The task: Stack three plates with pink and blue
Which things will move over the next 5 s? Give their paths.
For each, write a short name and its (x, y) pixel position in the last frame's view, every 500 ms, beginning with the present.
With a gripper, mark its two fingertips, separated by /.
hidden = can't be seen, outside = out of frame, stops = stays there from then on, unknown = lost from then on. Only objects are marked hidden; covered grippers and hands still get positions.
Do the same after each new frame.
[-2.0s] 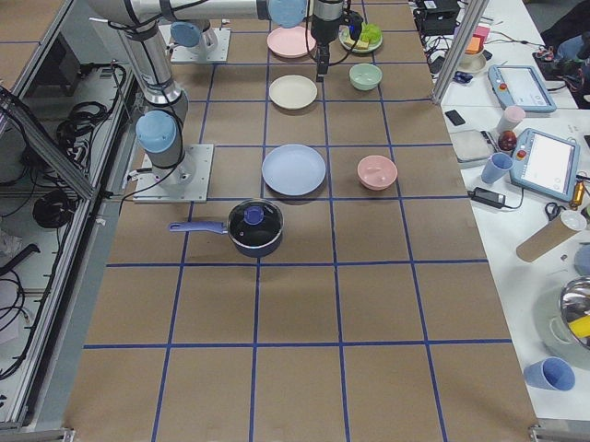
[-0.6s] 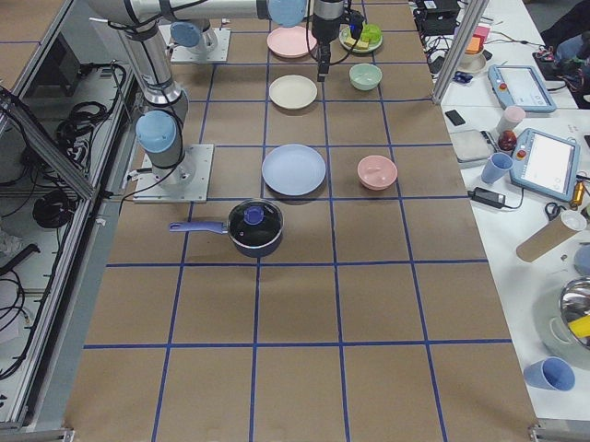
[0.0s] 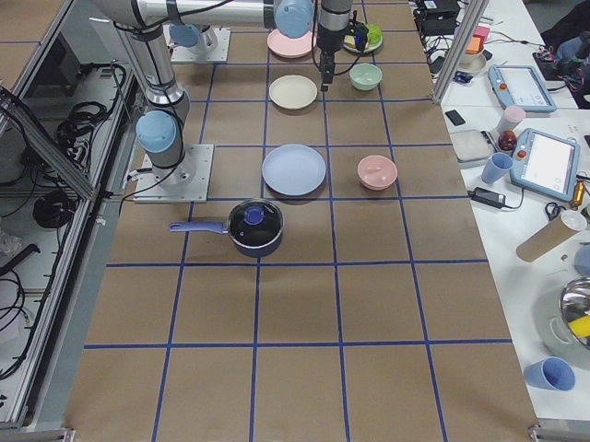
robot's left gripper: outside outside outside (306, 5)/(305, 17) (297, 34)/(295, 46) (292, 44)/(289, 56) (285, 50)/(285, 59) (284, 53)/(283, 60) (285, 55)/(285, 57) (287, 53)/(287, 54) (291, 49)/(291, 50)
robot's right gripper: (322, 73)/(324, 91) (336, 108)/(339, 128) (334, 133)/(339, 155) (329, 148)/(334, 169) (316, 162)/(320, 184) (308, 178)/(313, 200) (301, 185)/(304, 204) (300, 186)/(302, 203) (300, 192)/(301, 197) (303, 187)/(303, 189) (305, 183)/(305, 183)

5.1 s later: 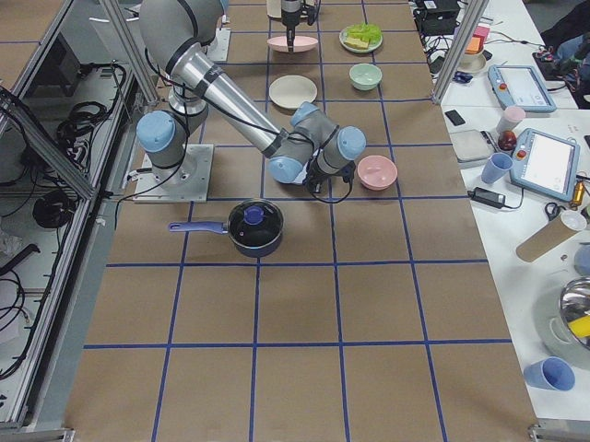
pink plate: (292, 43) (293, 53) (294, 64) (295, 73) (295, 78) (295, 83) stops
robot's left gripper: (291, 49)/(291, 49) (295, 47)/(295, 48) (298, 63)/(298, 64) (297, 81)/(297, 82) (295, 87)/(296, 90) (296, 72)/(296, 86) (306, 31)/(304, 46) outside/(311, 6) outside outside outside
robot's right gripper: (305, 182)/(305, 183) (305, 178)/(305, 179) (304, 175)/(304, 175) (304, 176)/(304, 177) (305, 175)/(305, 176) (304, 174)/(304, 175) (305, 170)/(305, 171) (306, 162)/(306, 163) (309, 143)/(309, 144) (306, 107)/(306, 107) (303, 88)/(303, 89)

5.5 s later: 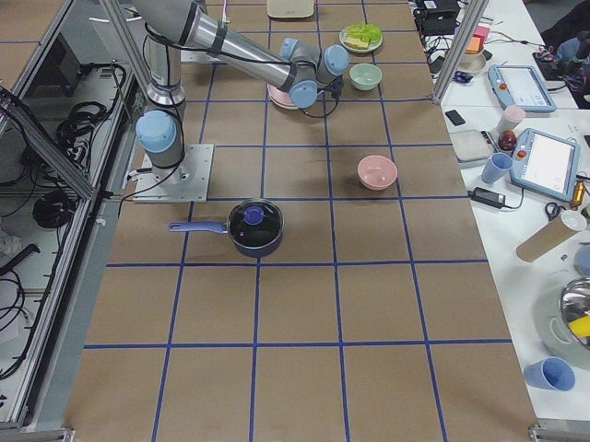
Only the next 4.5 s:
robot's right gripper: (300, 95)/(300, 96) (297, 92)/(297, 93) (293, 91)/(293, 96) (304, 85)/(303, 105) (317, 87)/(318, 106) (325, 77)/(327, 95) (315, 66)/(316, 84) (307, 61)/(308, 79) stops

